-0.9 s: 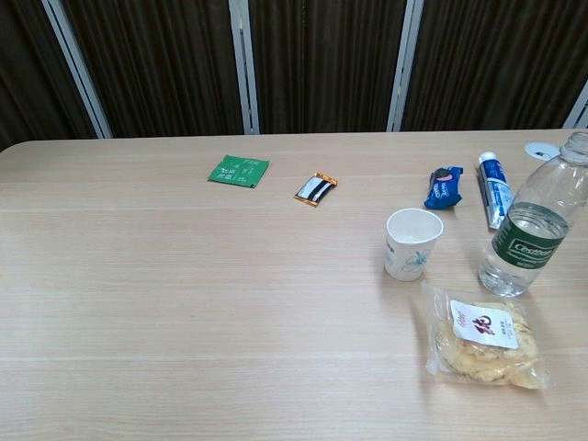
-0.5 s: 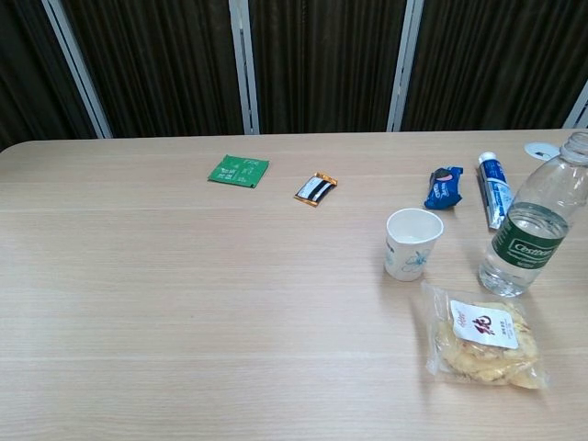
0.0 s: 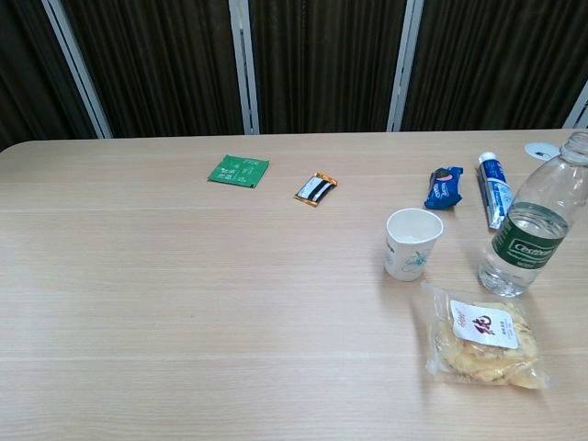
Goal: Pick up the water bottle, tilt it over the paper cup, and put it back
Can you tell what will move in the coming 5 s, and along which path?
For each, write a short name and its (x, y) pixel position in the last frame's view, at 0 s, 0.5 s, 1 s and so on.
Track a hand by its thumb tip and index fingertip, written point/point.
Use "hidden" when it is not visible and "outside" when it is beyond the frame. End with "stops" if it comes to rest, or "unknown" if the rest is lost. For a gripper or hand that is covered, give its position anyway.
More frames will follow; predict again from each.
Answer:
clear water bottle with green label: (537, 220) (537, 220) (535, 219) (531, 217) (527, 201) (522, 170) (503, 157) (497, 166) (498, 166) (500, 164) (503, 164)
black and white robot hand: outside (586, 209)/(564, 194) (537, 236)/(518, 188) (500, 245)/(484, 192) (490, 223)/(481, 195) (488, 195)/(485, 155) (479, 184)/(471, 123) (484, 192)/(464, 138) (489, 191)/(467, 139) (496, 188)/(471, 137) (484, 190)/(469, 135)

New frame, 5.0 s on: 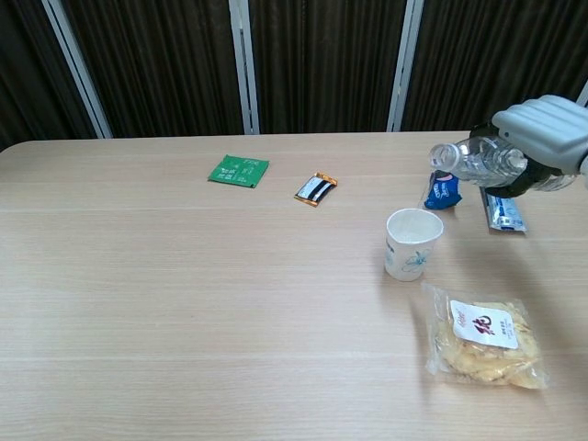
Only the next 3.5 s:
clear water bottle with green label: (503, 164) (509, 154) (526, 177) (523, 184) (520, 198) (528, 202) (545, 213) (548, 215)
black and white robot hand: (484, 190)/(469, 135) (473, 181)/(470, 152) (486, 195)/(481, 174) (482, 203)/(481, 173) (484, 212)/(486, 157) (493, 225)/(498, 149) (567, 242)/(553, 142) outside

